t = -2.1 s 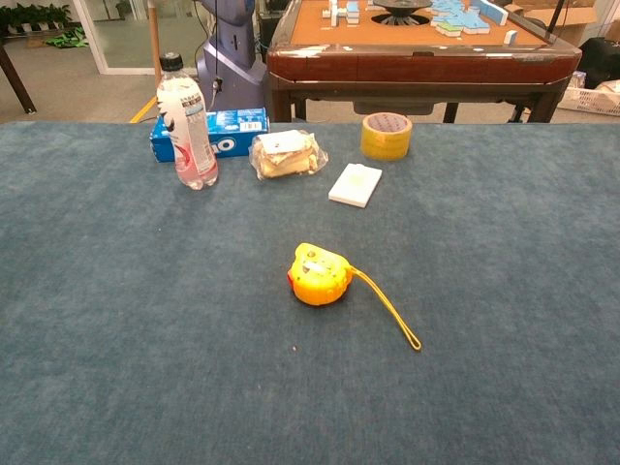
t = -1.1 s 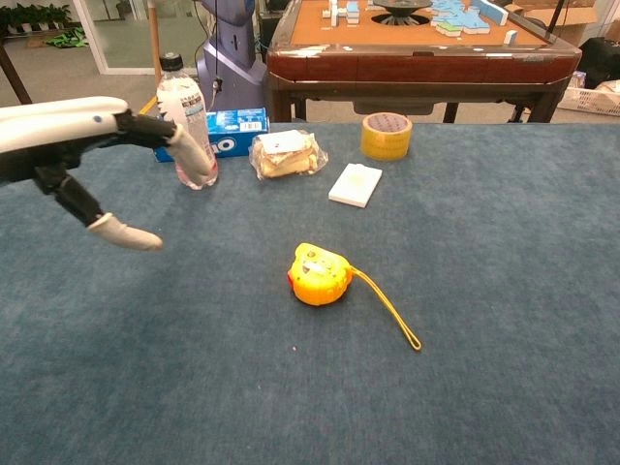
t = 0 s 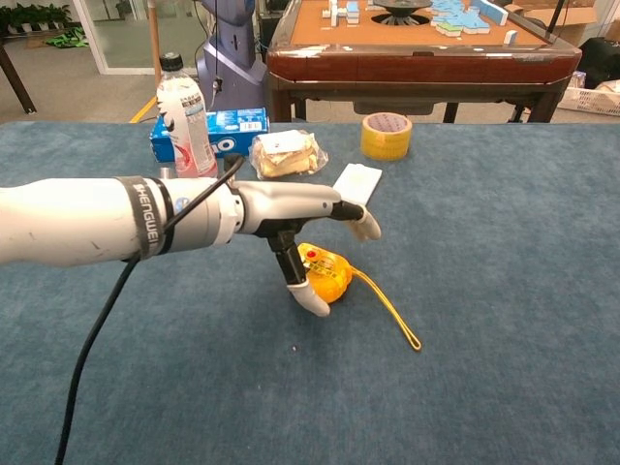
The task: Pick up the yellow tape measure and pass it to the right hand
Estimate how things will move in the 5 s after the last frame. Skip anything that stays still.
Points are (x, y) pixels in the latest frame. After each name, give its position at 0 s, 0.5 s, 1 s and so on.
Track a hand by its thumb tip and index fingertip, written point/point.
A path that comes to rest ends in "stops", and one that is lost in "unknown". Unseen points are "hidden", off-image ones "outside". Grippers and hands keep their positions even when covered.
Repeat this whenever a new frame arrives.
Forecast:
yellow tape measure: (320, 275) (320, 275) (303, 278) (303, 278) (307, 281) (313, 287) (313, 287) (309, 288) (288, 295) (272, 310) (272, 310)
left hand: (325, 313)/(376, 236) (279, 307)/(323, 249) (204, 316)/(242, 271) (223, 297)/(271, 234) (235, 319)/(278, 267) (268, 323)/(316, 263) (328, 329)/(382, 257) (332, 340)/(382, 274) (259, 323)/(307, 268) (218, 329)/(264, 272) (249, 340)/(303, 245)

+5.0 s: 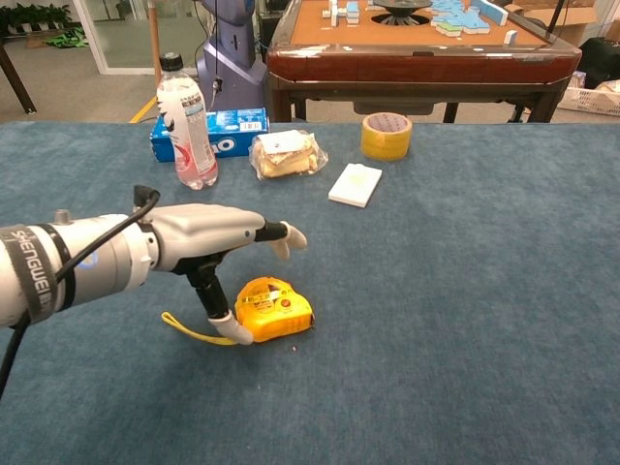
yellow tape measure: (272, 310) (271, 305) (268, 298) (268, 299) (270, 270) (275, 218) (281, 174) (289, 163) (284, 160) (278, 160) (270, 159)
left hand: (249, 340)/(303, 245) (260, 336)/(304, 248) (253, 322)/(286, 253) (251, 322)/(278, 269) (258, 291)/(274, 245) (264, 238)/(271, 194) (272, 193)/(272, 151) (281, 181)/(277, 138) (278, 178)/(273, 134) (271, 178)/(267, 136) (261, 177)/(258, 135)
right hand: outside outside outside outside outside outside (428, 154)/(401, 70) (345, 161)/(328, 73) (319, 162)/(305, 76) (318, 155)/(306, 75) (328, 133)/(310, 66)

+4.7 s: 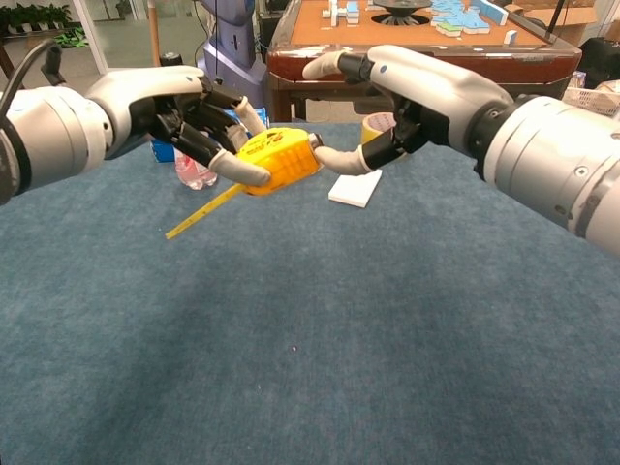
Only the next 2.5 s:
yellow tape measure: (276, 160) (266, 158) (263, 159) (258, 161) (237, 173) (212, 185)
left hand: (267, 178)/(263, 136) (257, 175)/(254, 135) (254, 177)/(251, 135) (250, 179)/(246, 139) (228, 190)/(227, 152) (202, 203)/(203, 164)
right hand: (318, 152)/(305, 75) (334, 121)/(314, 61) (338, 116)/(322, 93) (347, 106)/(334, 106) (393, 66)/(376, 70) (447, 21)/(426, 26)

